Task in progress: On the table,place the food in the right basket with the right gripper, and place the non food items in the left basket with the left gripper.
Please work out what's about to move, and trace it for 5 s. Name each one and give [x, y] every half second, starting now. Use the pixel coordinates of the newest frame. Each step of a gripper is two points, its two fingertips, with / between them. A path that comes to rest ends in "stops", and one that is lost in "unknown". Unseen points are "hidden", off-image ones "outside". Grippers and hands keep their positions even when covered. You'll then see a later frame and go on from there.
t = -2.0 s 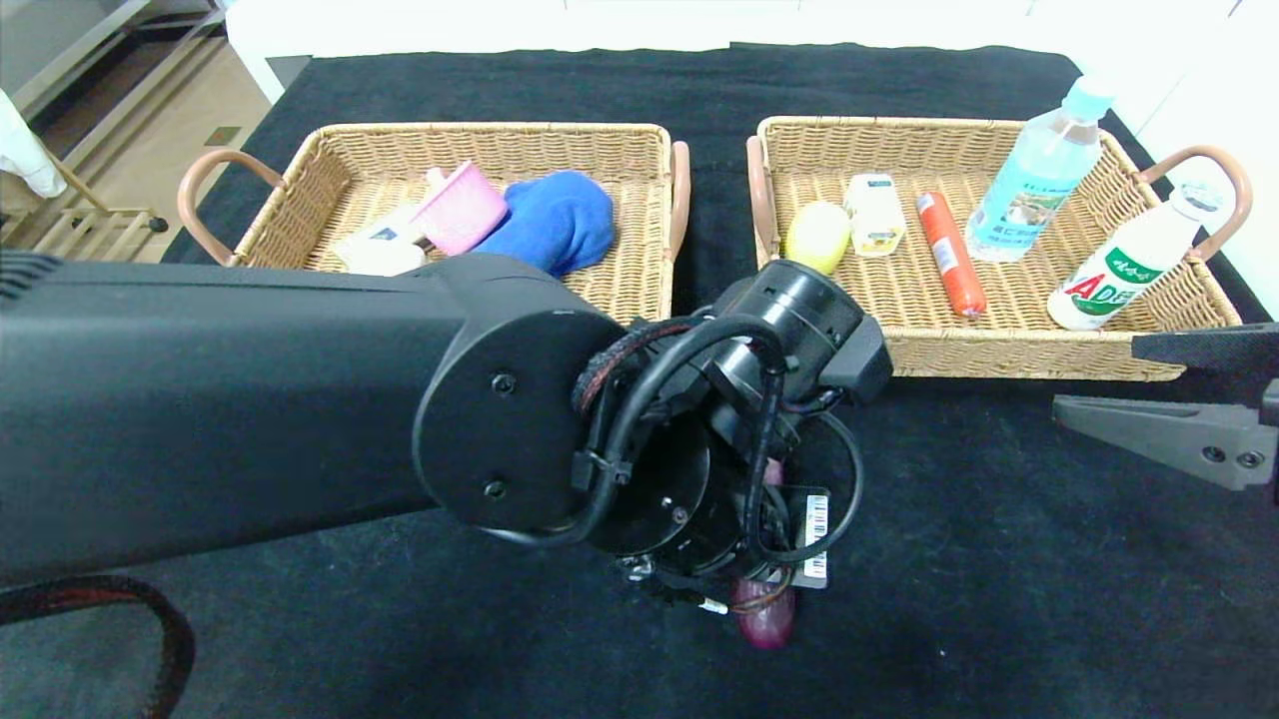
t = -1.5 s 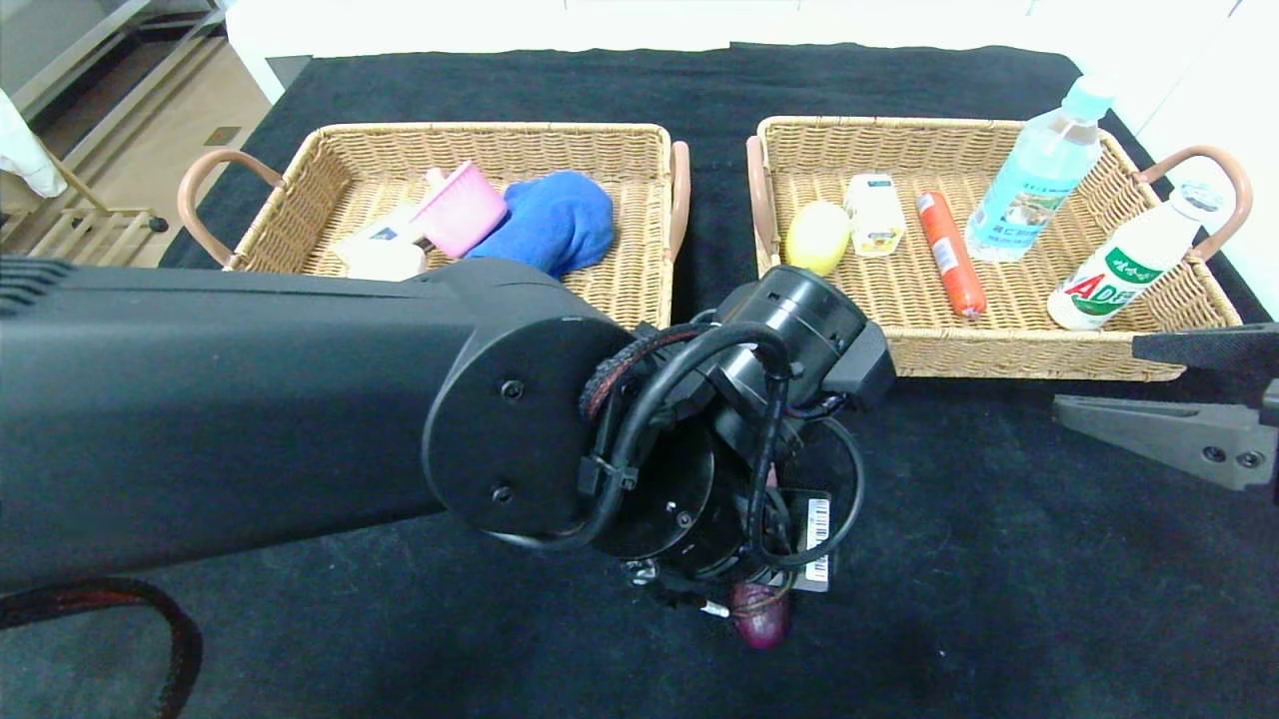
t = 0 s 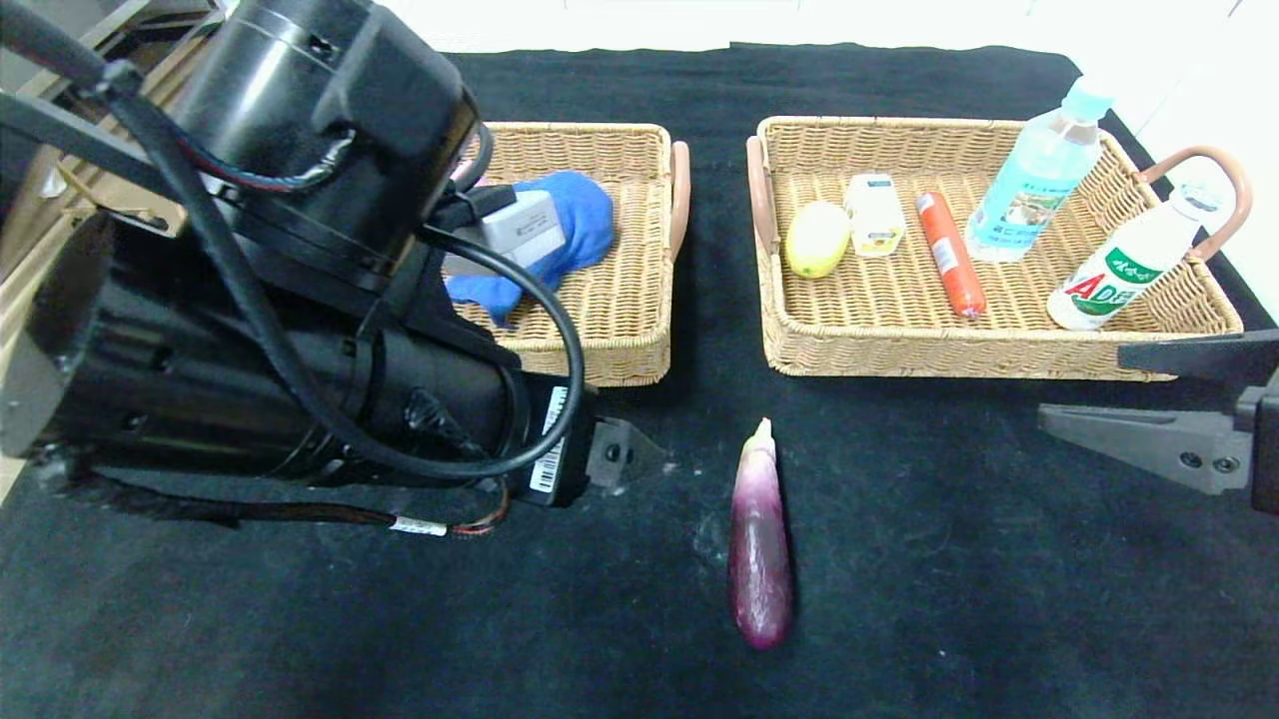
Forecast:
left gripper: [671, 459]/[580, 399] [588, 435]/[491, 373] [524, 444]/[426, 378] [471, 469]/[372, 400] [454, 483]/[355, 409] [448, 483]/[349, 405] stops
right gripper: [1037, 413]/[1117, 354] [1025, 416]/[1105, 360] [1013, 419]/[1092, 364] [1000, 421]/[1079, 368] [955, 409]/[1049, 365] [858, 428]/[966, 384] [767, 478]/[878, 437] [723, 517]/[830, 480] [721, 533]/[823, 498] [720, 550]/[817, 516] [729, 551]/[793, 531]

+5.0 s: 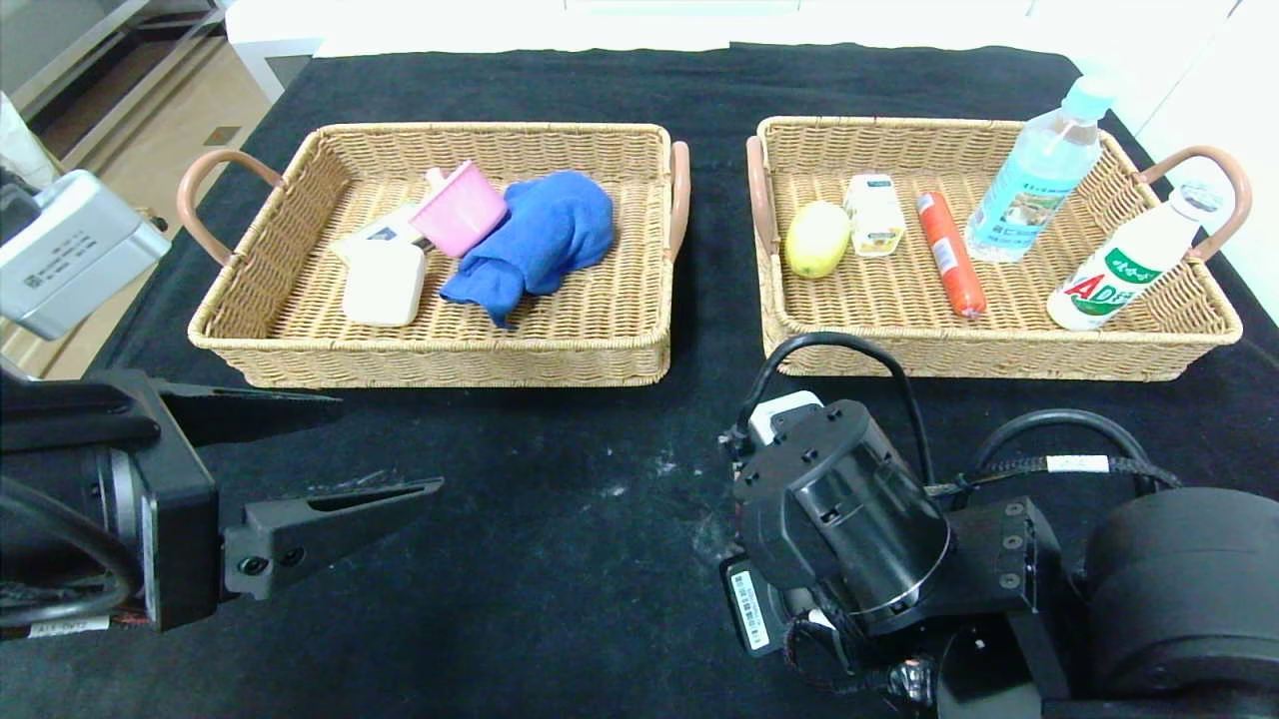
purple eggplant: hidden [760, 542] [765, 523] [822, 411] [880, 299] [926, 207] [929, 195] [930, 187] [908, 239] [893, 274] [893, 274]
right gripper: [729, 551]/[793, 531] [731, 554]/[793, 534] [721, 539]/[795, 519] [779, 429]/[850, 407] [837, 320]/[904, 295] [885, 229]/[948, 204] [891, 216]/[951, 196] [897, 204]/[954, 187] [884, 205]/[961, 182] [884, 209]/[974, 179] [912, 217]/[1002, 183]

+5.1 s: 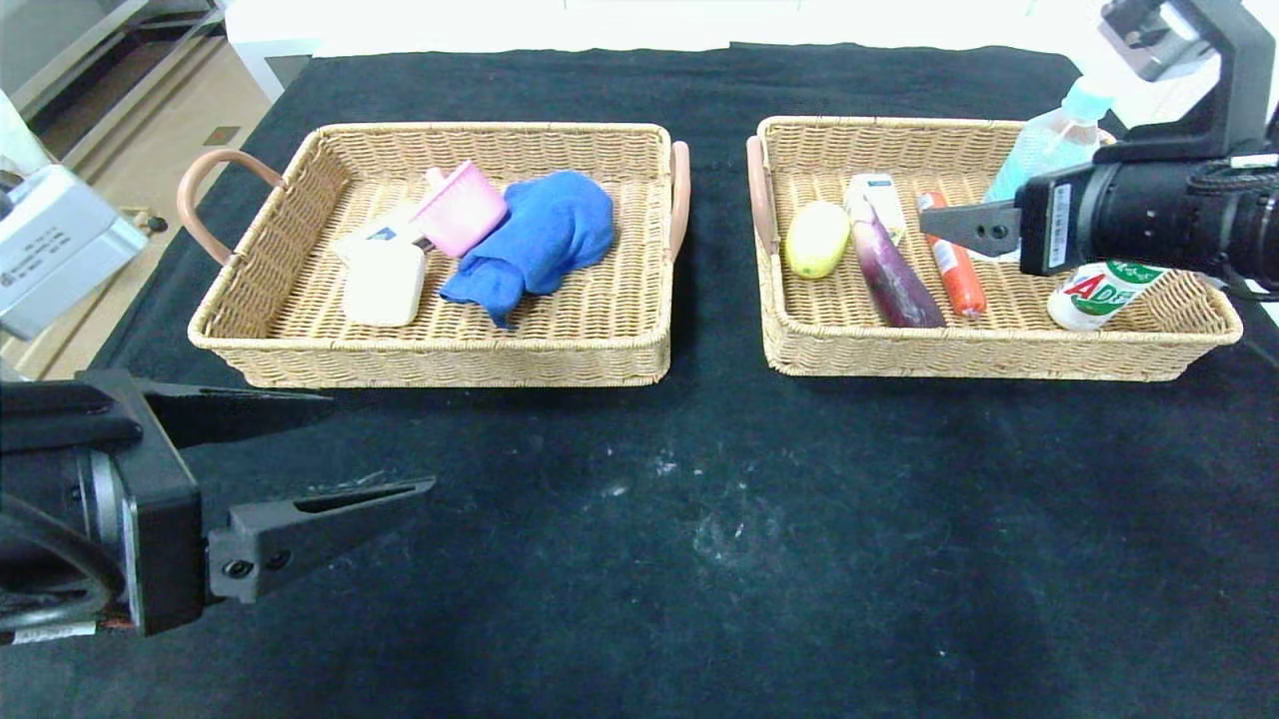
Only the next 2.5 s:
left gripper: [436, 479]/[336, 399] [339, 500]/[228, 422] [114, 597]/[0, 515] outside outside outside
right gripper: [919, 220]/[1009, 184] [1041, 290]/[1161, 248] outside outside outside outside

